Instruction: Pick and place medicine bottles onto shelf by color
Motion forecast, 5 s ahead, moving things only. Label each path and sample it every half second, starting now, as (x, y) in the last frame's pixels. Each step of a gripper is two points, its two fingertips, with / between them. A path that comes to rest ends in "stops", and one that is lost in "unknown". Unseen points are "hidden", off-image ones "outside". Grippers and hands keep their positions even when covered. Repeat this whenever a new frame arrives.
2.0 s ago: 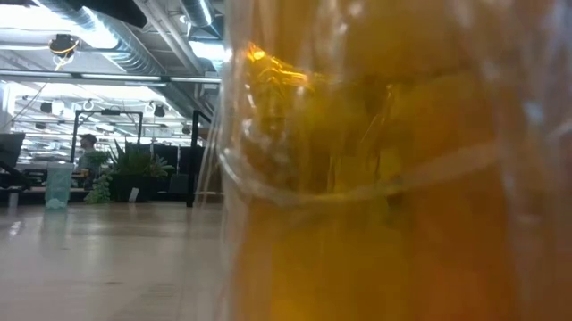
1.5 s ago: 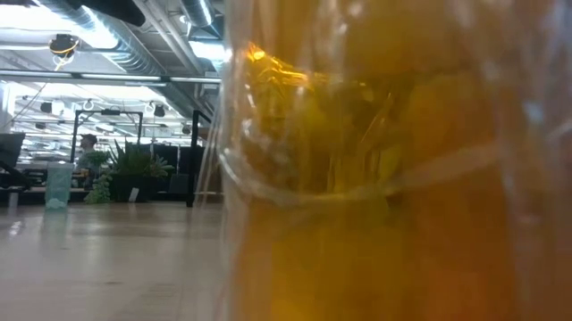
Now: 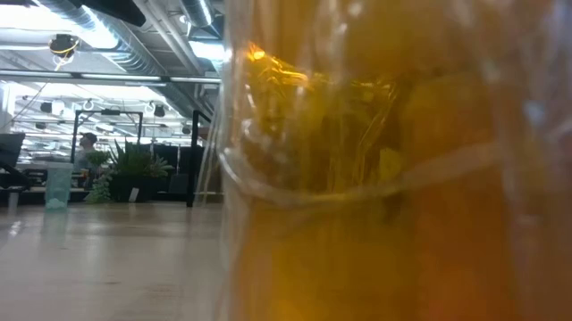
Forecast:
black robot gripper: (139, 25)/(144, 19) (136, 28)/(140, 22) (132, 31)/(137, 24) (133, 35)/(137, 29) (153, 49)/(157, 44) (169, 52)/(173, 47) (178, 44)/(182, 39) (186, 36)/(190, 31) stops

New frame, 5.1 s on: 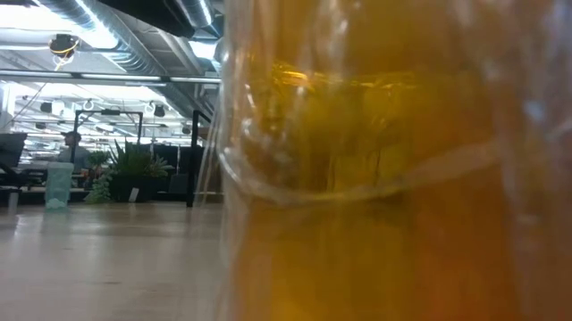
black robot gripper: (189, 37)/(194, 31) (173, 40)/(188, 36) (160, 49)/(180, 44) (157, 55)/(180, 46) (160, 55)/(185, 43) (163, 55)/(189, 40) (167, 54)/(193, 39) (177, 48)/(200, 39) (192, 44)/(211, 38) (208, 48)/(221, 42) (212, 58)/(223, 50)

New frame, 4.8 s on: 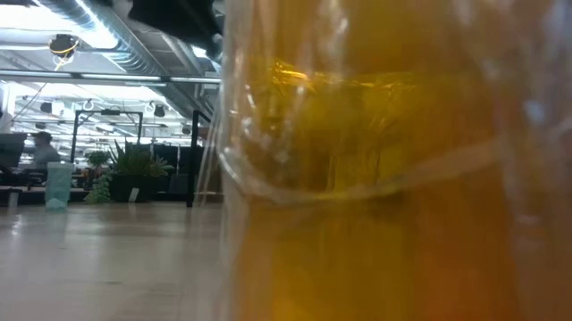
translucent teal medicine bottle: (222, 53) (223, 53) (223, 53) (223, 53) (223, 53) (223, 53) (223, 54) (220, 55) (210, 66) (196, 83) (182, 100)
black robot gripper: (213, 54)/(222, 48) (212, 65)/(224, 53) (213, 64)/(224, 53) (216, 56)/(223, 50) (216, 56)/(223, 50) (216, 56)/(223, 50) (216, 57)/(223, 51) (214, 55)/(221, 49) (205, 62)/(213, 56) (192, 75)/(201, 70) (179, 89)/(189, 84)

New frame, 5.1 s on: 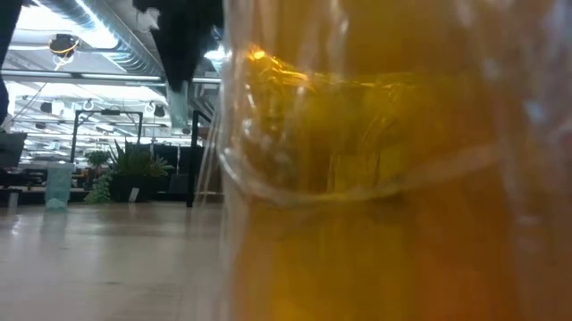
translucent teal medicine bottle: (179, 103) (201, 158) (220, 176) (227, 175) (229, 175) (230, 175) (230, 175) hidden hidden hidden hidden
black robot gripper: (176, 92)/(187, 86) (194, 144)/(208, 139) (208, 160)/(228, 158) (213, 159)/(238, 157) (214, 159)/(244, 157) (215, 158)/(248, 156) (216, 149)/(250, 148) (217, 128)/(249, 127) (217, 111)/(248, 110) outside outside

